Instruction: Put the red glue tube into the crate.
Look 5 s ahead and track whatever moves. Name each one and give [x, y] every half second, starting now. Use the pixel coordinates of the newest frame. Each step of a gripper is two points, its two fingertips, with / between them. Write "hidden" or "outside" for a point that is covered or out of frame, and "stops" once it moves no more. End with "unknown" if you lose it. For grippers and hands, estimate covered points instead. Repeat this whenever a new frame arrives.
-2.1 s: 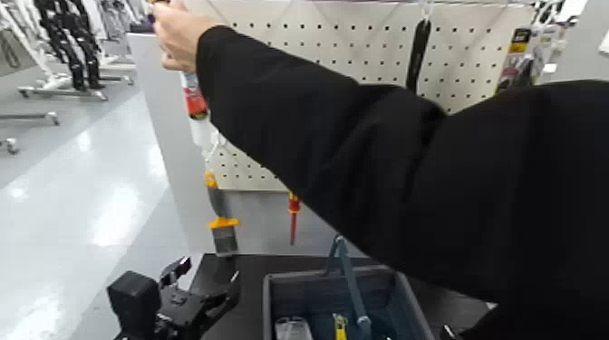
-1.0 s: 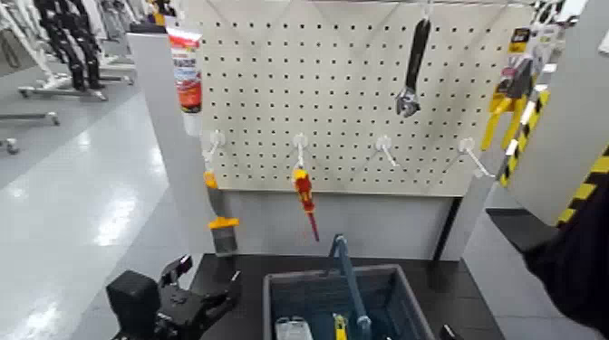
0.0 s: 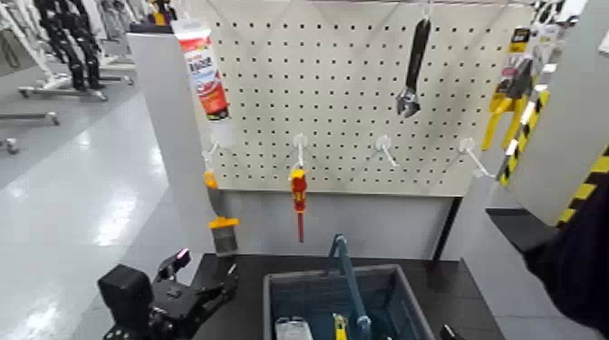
red and white glue tube: [206, 82] [182, 80] [199, 81] [189, 80] [197, 81] [206, 82] [196, 81] [187, 80] [189, 80] [200, 81] [202, 66]
yellow-handled pliers: [510, 90] [510, 90] [510, 90] [511, 90] [514, 90] [517, 90] [508, 88] [499, 86] [506, 88] stops
robot's left gripper: [189, 257]/[236, 271] [189, 223]/[232, 238] [185, 184]/[224, 200] [176, 150]/[210, 165] [167, 119]/[198, 133] [160, 94]/[190, 109] [166, 82]/[191, 98] [188, 91]/[206, 107] [207, 88]/[218, 99] [217, 91]/[218, 93] [215, 82]/[217, 84]
robot's right gripper: outside/[444, 332] outside/[444, 333] outside/[444, 330] outside/[443, 328] [386, 337]/[443, 324] [387, 333]/[444, 320] [385, 328]/[442, 315] stops

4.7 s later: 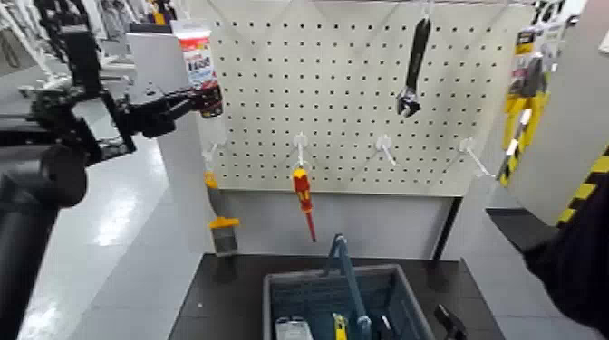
red and white glue tube: [203, 80] [201, 56] [233, 36] [279, 92] [325, 147] [323, 199] [312, 246] [311, 272] [314, 281] [317, 290] [320, 297]
red and yellow screwdriver: [305, 202] [293, 202] [300, 202] stops
yellow-handled pliers: [526, 91] [496, 85] [526, 91] [513, 89] [500, 86] [499, 86] [505, 87] [527, 91] [525, 91] stops
robot's left gripper: [216, 90]/[218, 91] [214, 65]/[216, 67] [246, 40]/[248, 42] [322, 94]/[324, 96] [349, 155]/[351, 157] [328, 216]/[330, 218] [321, 251]/[323, 253] [318, 279]/[319, 281] [310, 290]/[315, 296] [298, 281]/[313, 300] [295, 268]/[313, 292]

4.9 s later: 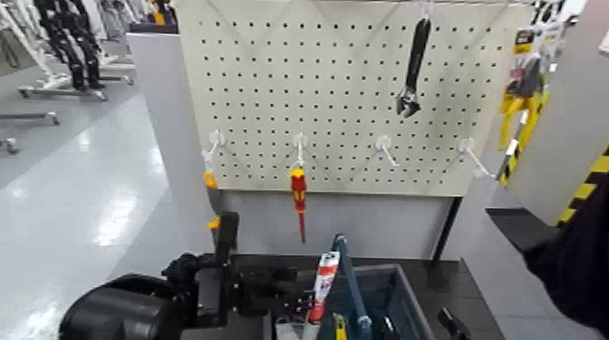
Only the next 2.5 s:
yellow-handled pliers: [522, 91] [515, 90] [508, 89] [515, 90] [520, 91] [513, 90]
robot's left gripper: [296, 275]/[313, 298] [271, 231]/[299, 256] [233, 232]/[273, 253] [203, 271]/[252, 286] [197, 284]/[248, 300] [197, 282]/[249, 301]
robot's right gripper: [385, 327]/[442, 315] [388, 328]/[446, 316] [395, 330]/[455, 320] [406, 331]/[469, 323] stops

